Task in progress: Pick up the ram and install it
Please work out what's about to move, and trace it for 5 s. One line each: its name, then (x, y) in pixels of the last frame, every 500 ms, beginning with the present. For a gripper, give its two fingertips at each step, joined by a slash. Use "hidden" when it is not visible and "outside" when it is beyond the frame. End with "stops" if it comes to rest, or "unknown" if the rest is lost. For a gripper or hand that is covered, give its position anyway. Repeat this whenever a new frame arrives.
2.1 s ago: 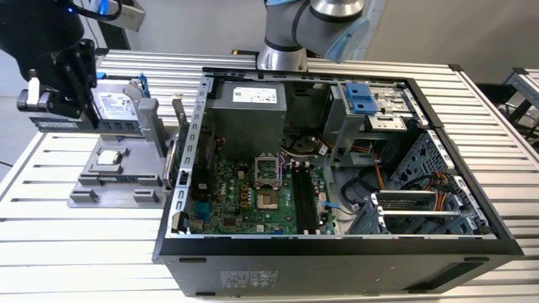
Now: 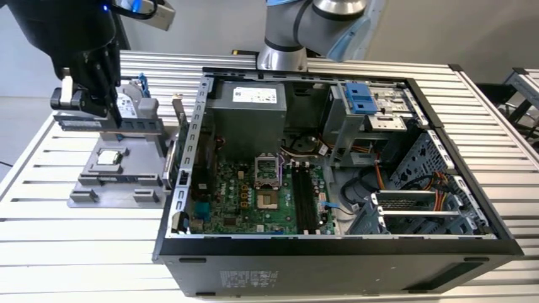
RAM stick: (109, 125) (114, 124) (118, 123) (122, 122) (126, 122) (131, 122) (136, 122) (140, 122) (145, 122) (149, 123) (153, 123)
gripper: (113, 123)/(113, 123) (115, 121)/(115, 121) (122, 121)/(122, 121) (127, 121)/(127, 121) (131, 121)/(131, 121) (135, 121)/(135, 121) (141, 121)/(141, 121) (146, 121)/(146, 121) (151, 121)/(151, 121) (154, 121)/(154, 121) (156, 121)/(156, 121)

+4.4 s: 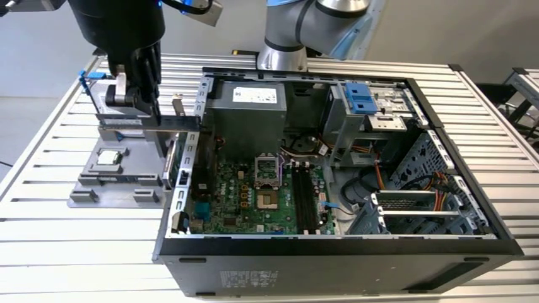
RAM stick: (148, 123) (152, 123) (156, 123) (159, 123) (164, 123) (170, 123) (176, 123) (182, 123) (188, 123) (194, 124) (202, 124)
gripper: (154, 121)/(154, 121) (155, 121)/(155, 121) (160, 122)/(160, 122) (164, 122)/(164, 122) (170, 122)/(170, 122) (176, 122)/(176, 122) (182, 122)/(182, 122) (187, 122)/(187, 122) (193, 122)/(193, 122) (199, 122)/(199, 122) (206, 123)/(206, 123)

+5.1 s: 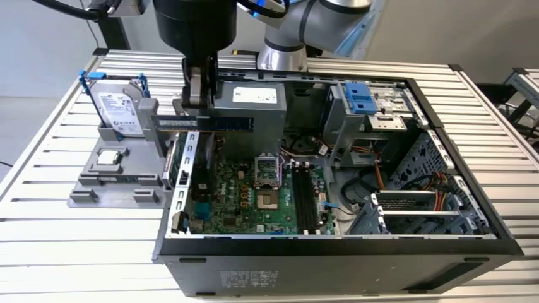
RAM stick: (203, 124) (208, 124) (214, 124) (220, 124) (226, 124) (230, 124) (234, 124) (237, 124) (241, 124) (245, 124) (250, 124)
gripper: (207, 123)/(207, 123) (212, 123)/(212, 123) (218, 123)/(218, 123) (224, 123)/(224, 123) (231, 123)/(231, 123) (237, 123)/(237, 123) (241, 123)/(241, 123) (242, 123)/(242, 123) (242, 123)/(242, 123) (245, 123)/(245, 123) (252, 124)/(252, 124)

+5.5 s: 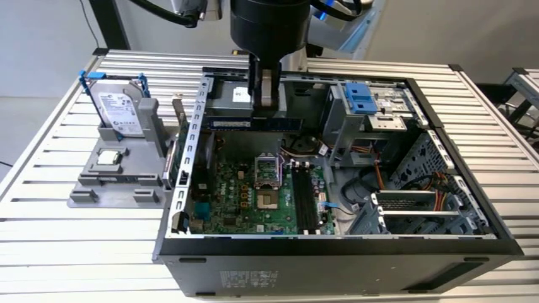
RAM stick: (254, 124) (259, 124) (262, 124) (266, 124) (271, 124) (279, 124) (287, 125) (294, 125) (301, 125) (308, 125) (314, 125)
gripper: (260, 124)/(260, 124) (263, 124)/(263, 124) (266, 124)/(266, 124) (270, 124)/(270, 124) (277, 124)/(277, 124) (284, 124)/(284, 124) (291, 124)/(291, 124) (297, 125)/(297, 125) (303, 125)/(303, 125) (310, 125)/(310, 125) (317, 125)/(317, 125)

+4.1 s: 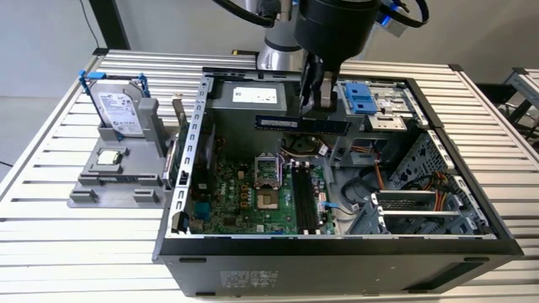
RAM stick: (302, 125) (309, 125) (315, 125) (322, 125) (327, 125) (332, 125) (337, 125) (342, 125) stops
gripper: (305, 125)/(305, 125) (311, 125)/(311, 125) (318, 125)/(318, 125) (324, 125)/(324, 125) (330, 125)/(330, 125) (336, 125)/(336, 125) (342, 125)/(342, 125) (346, 125)/(346, 125) stops

